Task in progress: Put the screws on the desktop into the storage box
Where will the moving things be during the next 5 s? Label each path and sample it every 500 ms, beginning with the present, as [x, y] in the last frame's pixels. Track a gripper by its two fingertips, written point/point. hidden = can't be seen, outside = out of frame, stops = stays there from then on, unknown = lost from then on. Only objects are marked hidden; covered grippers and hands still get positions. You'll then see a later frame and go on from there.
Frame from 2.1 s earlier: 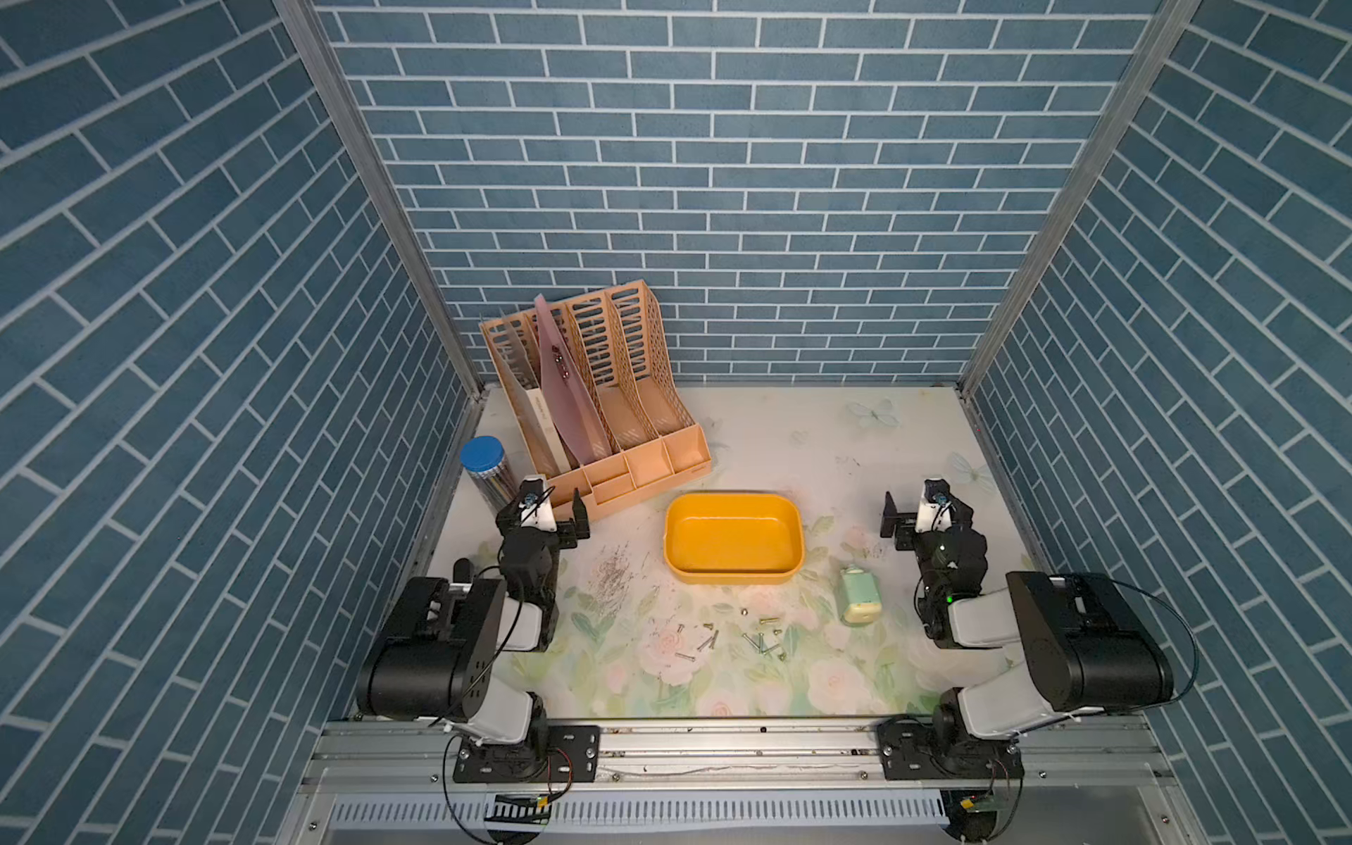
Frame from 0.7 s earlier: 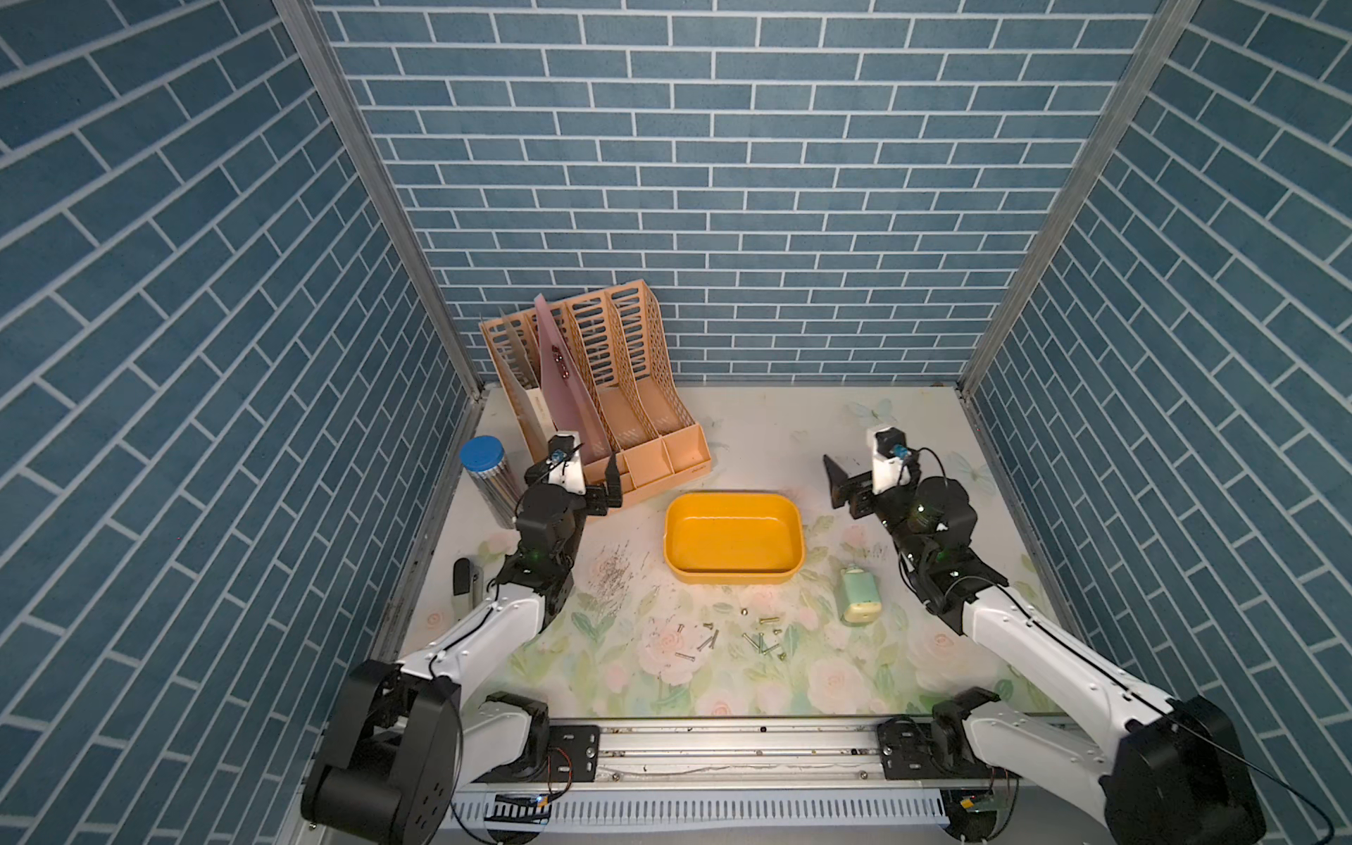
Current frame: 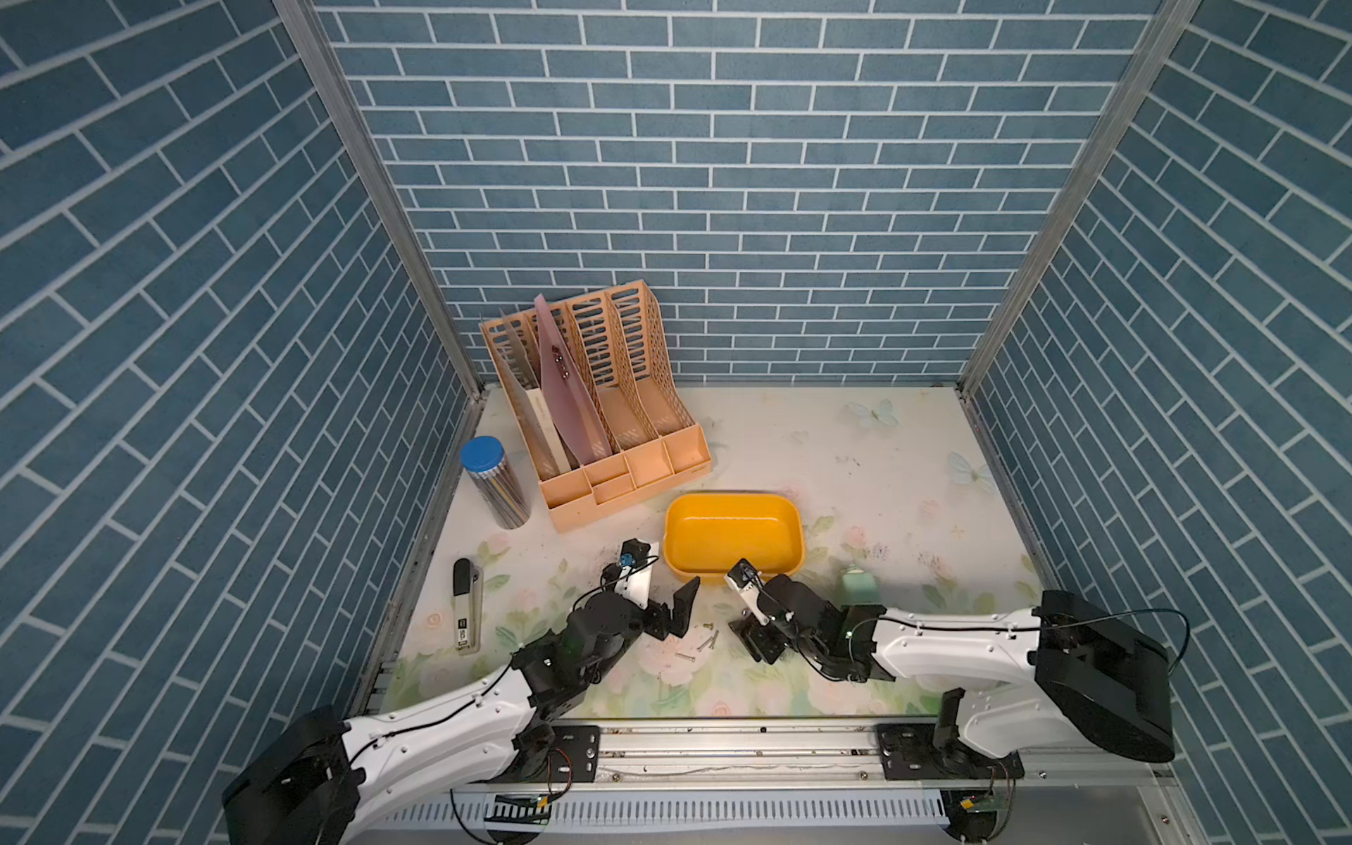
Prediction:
robot's left gripper: [651, 561]/[699, 582] [644, 576]/[691, 595] [658, 575]/[705, 597] [666, 582]/[714, 607] [693, 587]/[734, 615] [698, 605]/[727, 625] [708, 613]/[724, 624] [708, 613]/[721, 622] [712, 623]/[717, 626] [713, 622]/[714, 623] [730, 548]/[731, 549]
robot's right gripper: [732, 625]/[757, 598] [734, 608]/[746, 596] [737, 606]/[744, 601] [741, 610]/[742, 609] [739, 539]/[740, 539] [733, 537]/[735, 535] [731, 538]/[736, 534] [731, 536]/[737, 532] [734, 534]/[739, 530] [737, 541]/[742, 537] [754, 574]/[763, 568]

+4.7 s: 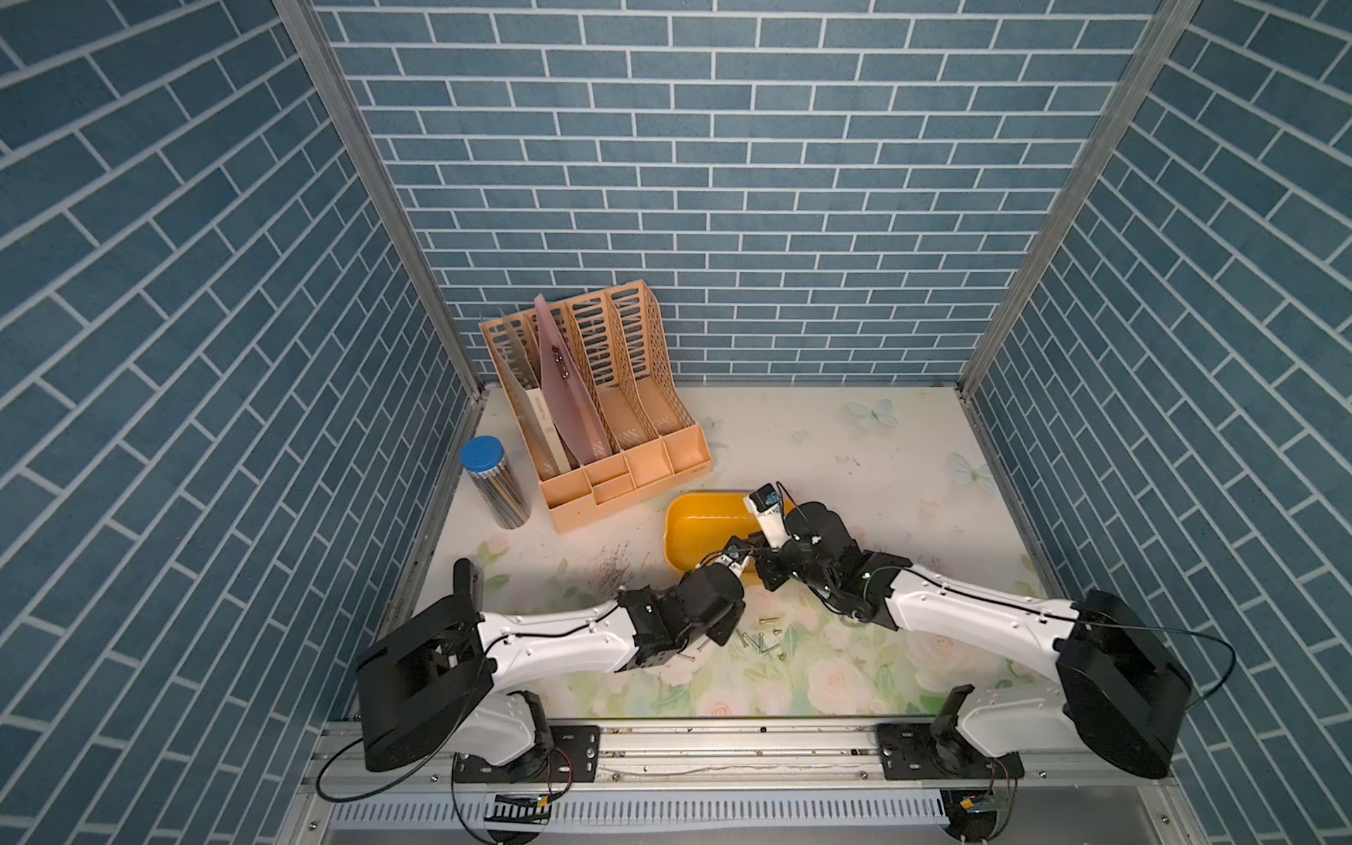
robot's left gripper: [730, 592]/[731, 592] [721, 533]/[730, 539] [688, 526]/[722, 544] [671, 545]/[705, 562] [671, 557]/[706, 575] [667, 581]/[702, 599] [666, 581]/[702, 600] [666, 581]/[703, 601] [667, 583]/[704, 603] stops
robot's right gripper: [743, 544]/[749, 540] [761, 608]/[772, 599] [739, 639]/[747, 630] [743, 639]/[749, 632] [740, 631]/[745, 626] [751, 636]/[761, 625] [754, 629]/[764, 619] [754, 628]/[760, 622] [756, 632]/[764, 624] [756, 629]/[757, 629] [737, 597]/[737, 596]

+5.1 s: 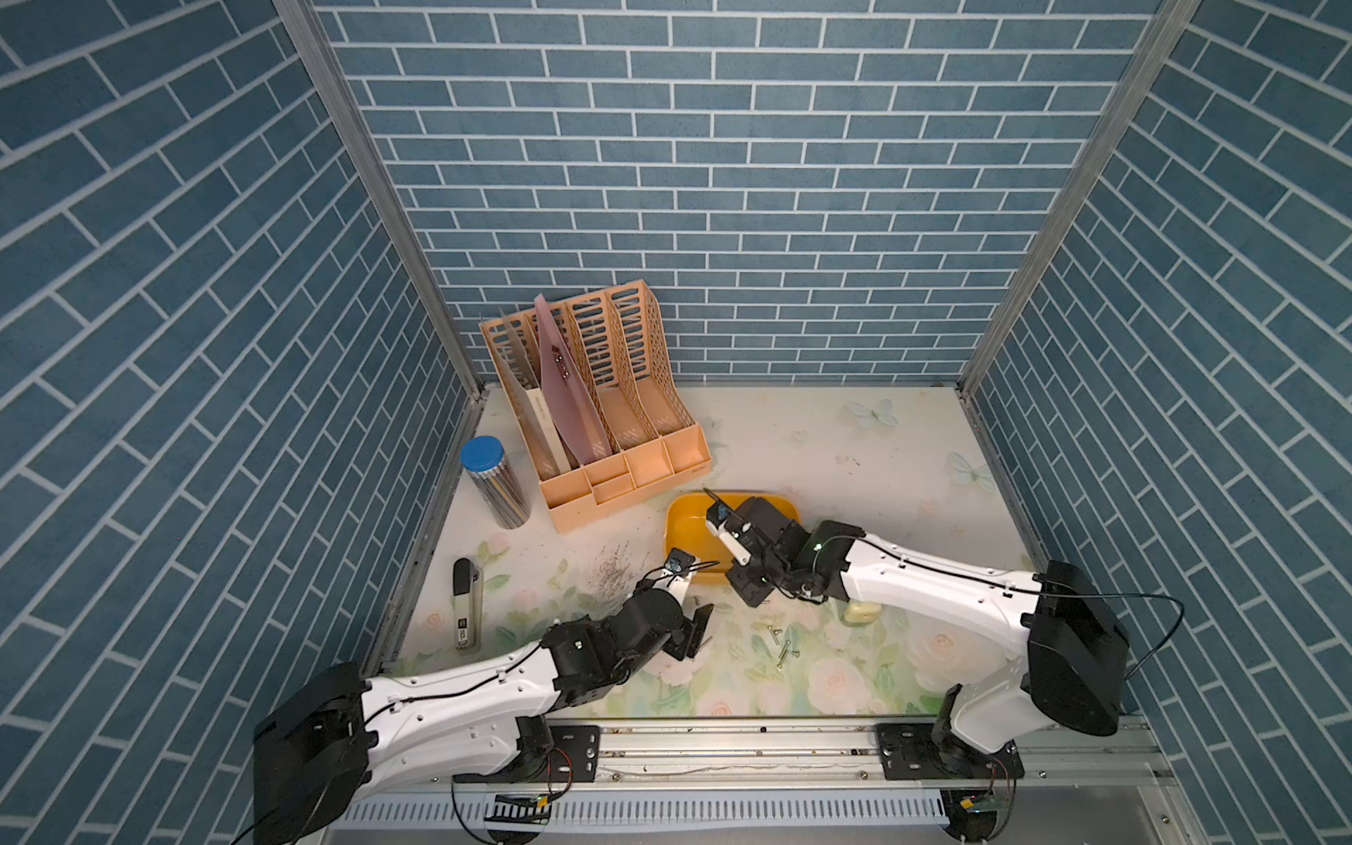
robot's left gripper: [676, 588]/[712, 609] [698, 615]/[727, 639] [705, 627]/[727, 649] [705, 629]/[726, 650] [705, 637]/[719, 651] [706, 646]/[709, 648] [705, 641]/[706, 642] [727, 541]/[729, 542] [729, 528]/[730, 529] [723, 526]/[731, 531] [709, 504]/[734, 520]
robot's right gripper: [737, 569]/[738, 569] [735, 536]/[739, 533] [737, 546]/[747, 538] [745, 536]/[755, 528] [748, 534]/[757, 525] [748, 538]/[757, 529] [753, 535]/[761, 527] [773, 531]/[783, 524] [766, 594]/[775, 585] [774, 636]/[782, 628] [770, 647]/[779, 637]

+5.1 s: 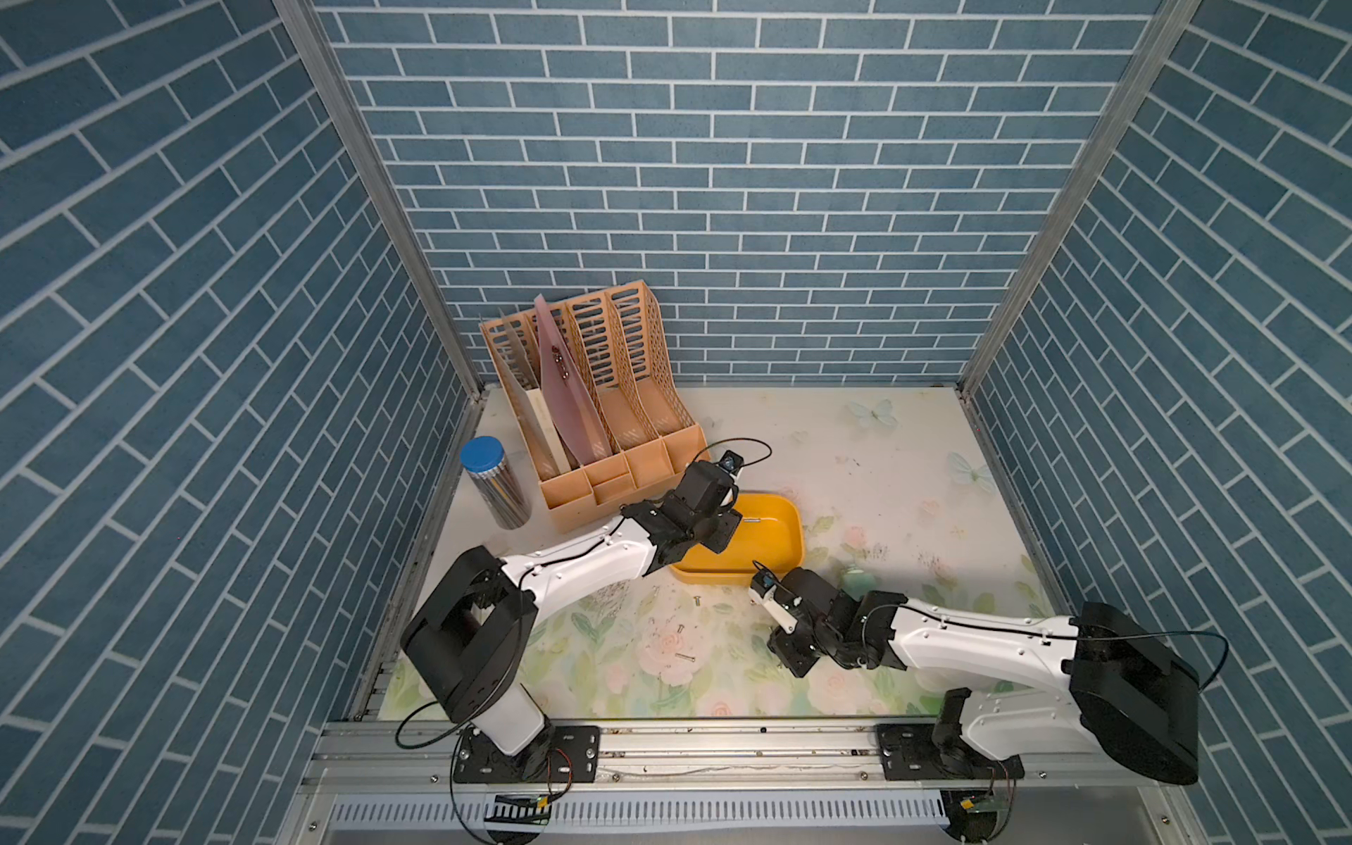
robot's left gripper: [708, 502]/[733, 518] [674, 511]/[703, 524] [656, 517]/[688, 529] [651, 520]/[683, 531] [678, 538]/[705, 552] [756, 613]/[776, 638] [781, 628]/[794, 646] [779, 638]/[789, 653] [775, 641]/[784, 652] stops
robot's right gripper: [770, 648]/[779, 638] [768, 646]/[777, 637] [766, 638]/[767, 637] [752, 619]/[753, 618] [747, 541]/[748, 541] [746, 538]/[753, 534] [758, 518]/[766, 514] [762, 514]/[770, 510] [765, 512]/[772, 507] [769, 510]/[777, 505] [774, 506]/[782, 501]

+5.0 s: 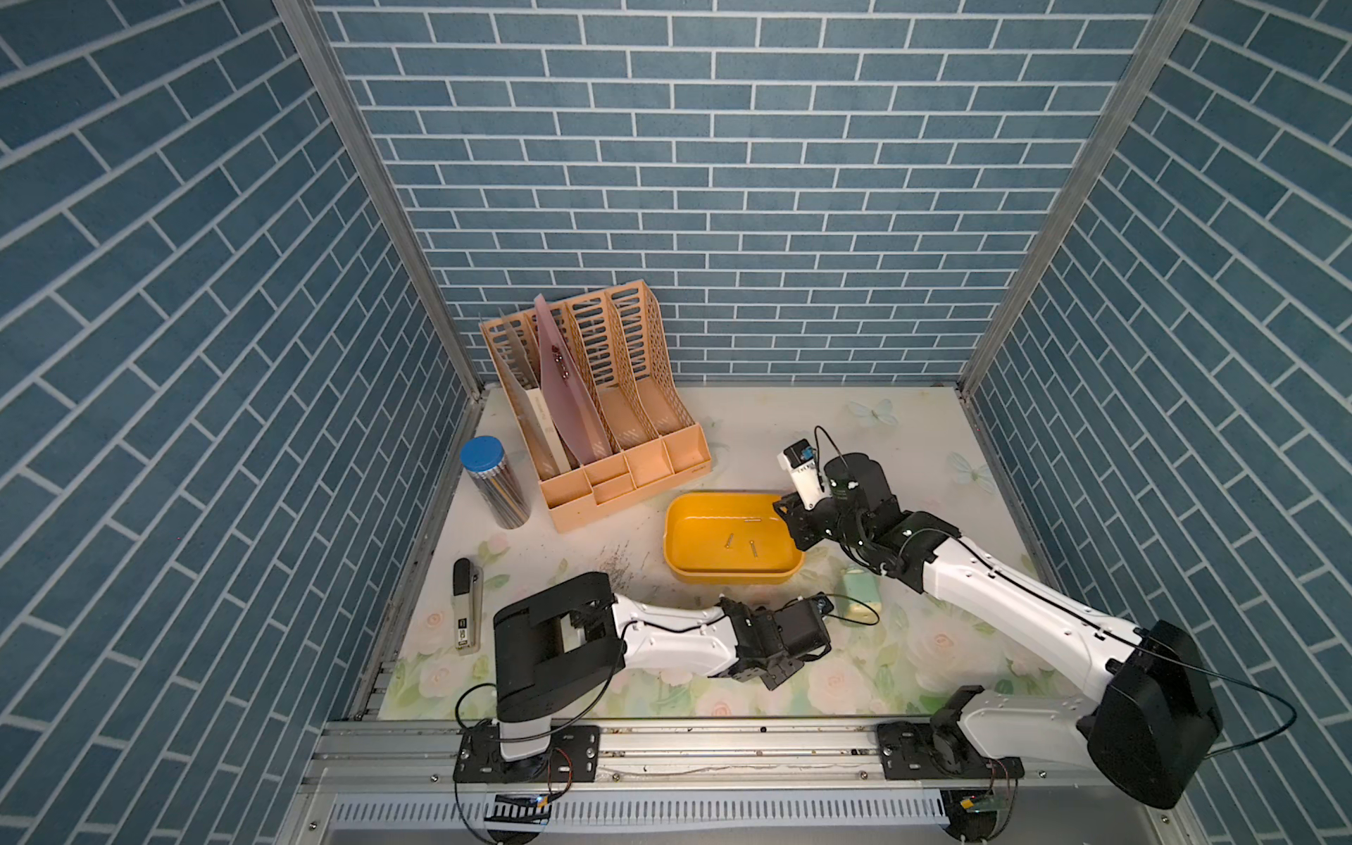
robot's left gripper: [778, 644]/[779, 646] [764, 586]/[766, 587] [735, 528]/[737, 529] [727, 536]/[732, 540] [712, 533]/[731, 549] [679, 523]/[710, 540] [661, 518]/[696, 533] [642, 512]/[680, 524] stops
robot's right gripper: [775, 505]/[783, 501] [796, 488]/[805, 483] [796, 559]/[803, 554] [776, 627]/[782, 621] [779, 648]/[786, 642] [769, 626]/[781, 616] [757, 610]/[768, 597] stops

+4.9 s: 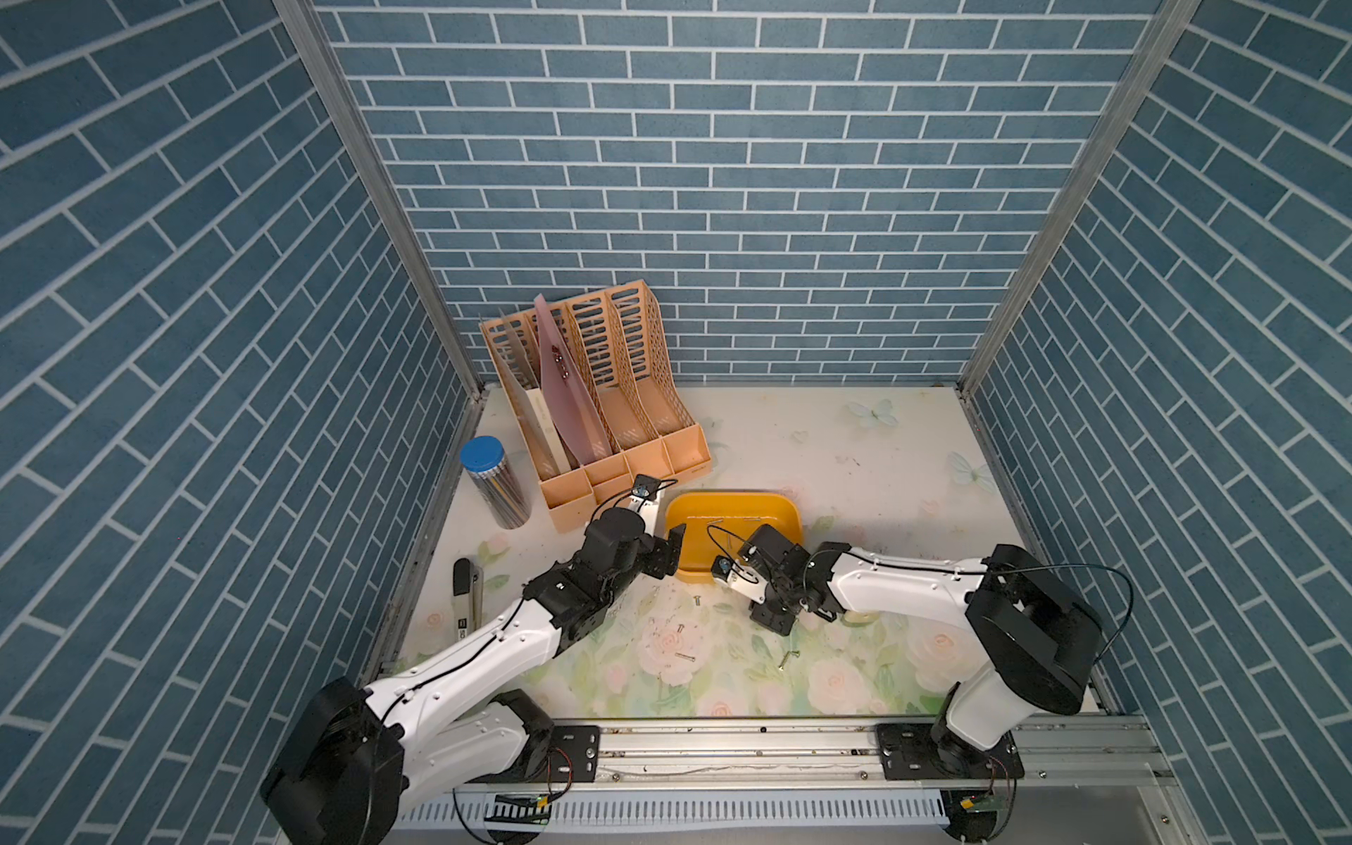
small silver screw: [729, 541] hidden hidden hidden hidden hidden [741, 528] [744, 527] [750, 522] [757, 512] [760, 507]
robot's left gripper: [645, 514]/[684, 527] [646, 514]/[685, 529] [647, 514]/[686, 529] [656, 519]/[693, 536] [671, 524]/[706, 542] [706, 556]/[739, 581] [748, 599]/[776, 632] [768, 616]/[792, 648] [777, 645]/[794, 671] [777, 651]/[789, 670] [783, 662]/[783, 664]
robot's right gripper: [758, 613]/[762, 601] [759, 613]/[764, 601] [761, 609]/[762, 607] [755, 561]/[755, 559] [747, 532]/[748, 531] [746, 527]/[749, 524] [754, 543]/[759, 536] [766, 507]/[779, 496] [792, 513]/[810, 501] [796, 503]/[814, 492] [798, 501]/[816, 490]

